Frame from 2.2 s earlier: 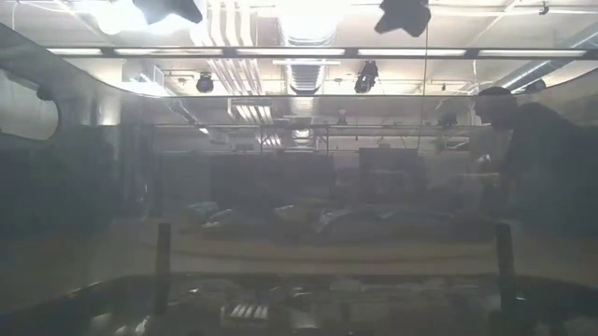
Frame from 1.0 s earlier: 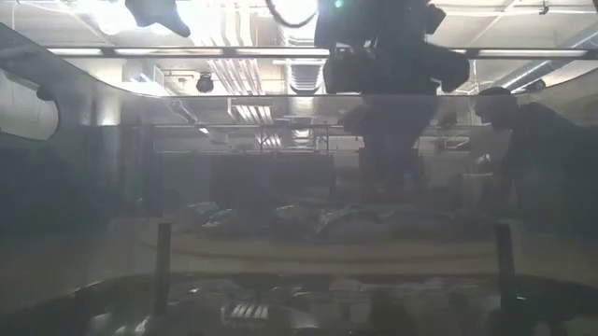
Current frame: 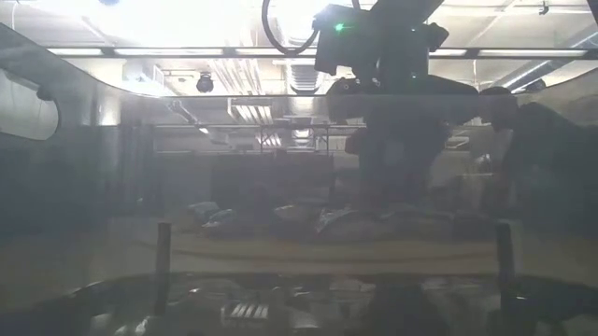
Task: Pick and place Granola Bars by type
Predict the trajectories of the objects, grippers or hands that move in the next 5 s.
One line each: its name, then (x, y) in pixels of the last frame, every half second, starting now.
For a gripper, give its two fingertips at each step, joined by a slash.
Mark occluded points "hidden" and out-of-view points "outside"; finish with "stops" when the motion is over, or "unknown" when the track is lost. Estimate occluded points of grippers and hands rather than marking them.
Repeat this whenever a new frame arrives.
blue wrapped granola bar: (360, 215) (360, 215) (360, 215) (353, 180) (285, 80) (181, 25) (113, 35) (90, 51) (87, 56) (149, 117) (75, 34)
robot's right gripper: (400, 203)/(382, 206) (402, 218)/(385, 218) (412, 230)/(405, 231) (388, 194)/(386, 195) (277, 66)/(276, 69) (198, 48)/(199, 51) (104, 48)/(106, 51) (92, 78)/(94, 80) (91, 77)/(93, 79) (92, 111)/(94, 113) (81, 51)/(83, 54)

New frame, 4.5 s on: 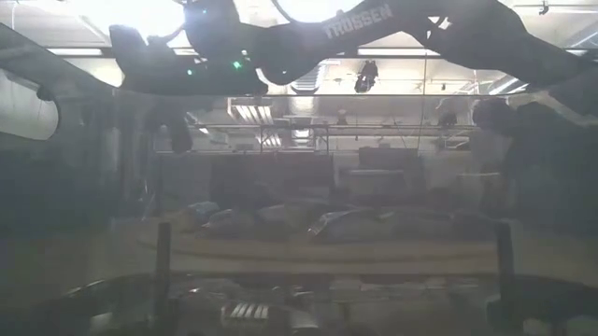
blue wrapped granola bar: (149, 117) (75, 34) (62, 2) (67, 1) (82, 1) (94, 1) (111, 7) (98, 39) (9, 93) (9, 110) hidden
robot's left gripper: outside outside outside outside outside outside outside (99, 23)/(99, 20) (31, 67)/(31, 63) (15, 87)/(14, 74) (116, 26)/(116, 24)
robot's right gripper: (92, 111)/(94, 113) (81, 51)/(83, 54) (137, 14)/(138, 17) (164, 18)/(165, 21) (164, 12)/(165, 15) (160, 7)/(161, 9) outside outside outside outside outside

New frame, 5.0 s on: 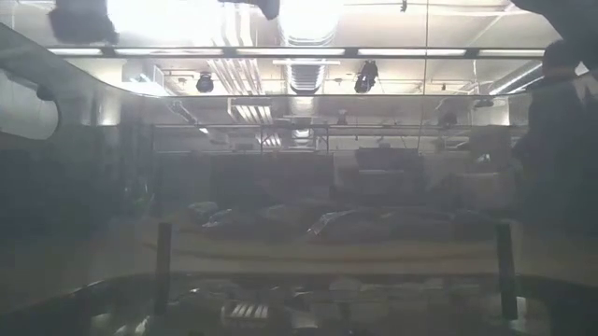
robot's left gripper: (116, 26)/(116, 24) outside outside outside outside outside outside (268, 15)/(272, 5) (294, 24)/(299, 15) (298, 58)/(308, 44) (293, 67)/(304, 54)
robot's right gripper: outside outside outside outside outside outside outside/(435, 6) outside outside stops

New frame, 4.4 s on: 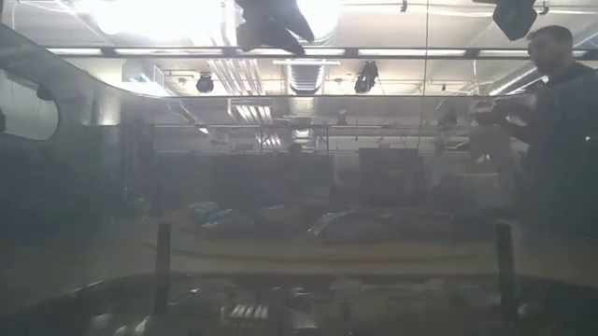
robot's left gripper: (303, 48)/(311, 35) (294, 66)/(305, 53) (285, 73)/(296, 62) (274, 113)/(292, 102) (277, 142)/(298, 129) (297, 151)/(319, 143) (292, 176)/(316, 173) (288, 178)/(312, 176) (288, 182)/(313, 179) (287, 201)/(312, 199) (283, 206)/(306, 205)
robot's right gripper: outside outside outside (473, 1)/(473, 1) (475, 6)/(475, 6) (473, 8)/(473, 8) stops

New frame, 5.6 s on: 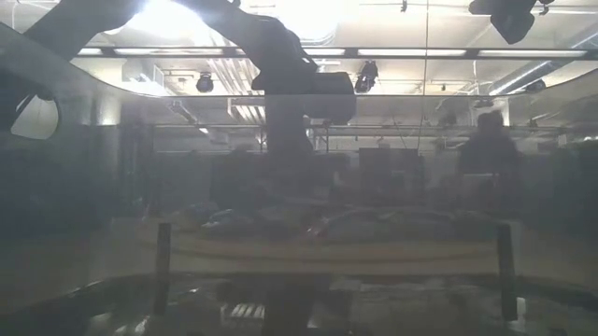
red wrapped granola bar: (304, 205) (304, 187) (299, 93) (192, 47) (33, 86) (6, 118) hidden hidden hidden hidden hidden
robot's left gripper: (282, 213)/(297, 213) (300, 184)/(306, 183) (292, 92)/(297, 90) (201, 57)/(205, 56) (75, 96)/(79, 96) (42, 120)/(44, 120) (18, 137)/(20, 138) (24, 120)/(27, 117) (178, 45)/(178, 45) outside outside
robot's right gripper: (470, 10)/(470, 10) (470, 10)/(470, 10) (470, 10)/(470, 11) (470, 10)/(470, 10) (468, 12)/(468, 12) (468, 12)/(468, 12) (468, 12)/(468, 12) (465, 16)/(465, 16) (450, 9)/(450, 9) outside outside/(402, 21)

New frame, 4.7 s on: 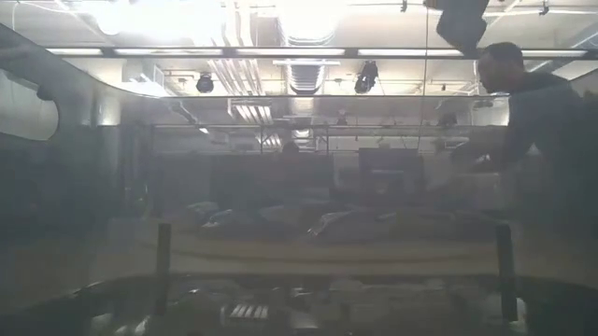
dark wrapped granola bar: (418, 223) (418, 223) (418, 223) (418, 223) (418, 223) (418, 223) (412, 215) (382, 174) (353, 134) hidden hidden
robot's right gripper: outside/(425, 5) outside/(386, 21) (401, 58)/(387, 91) (409, 131)/(394, 148) (411, 172)/(394, 183) (422, 207)/(402, 213) (437, 240)/(417, 238) (427, 234)/(416, 234) (407, 191)/(402, 193) (333, 41)/(331, 47) outside

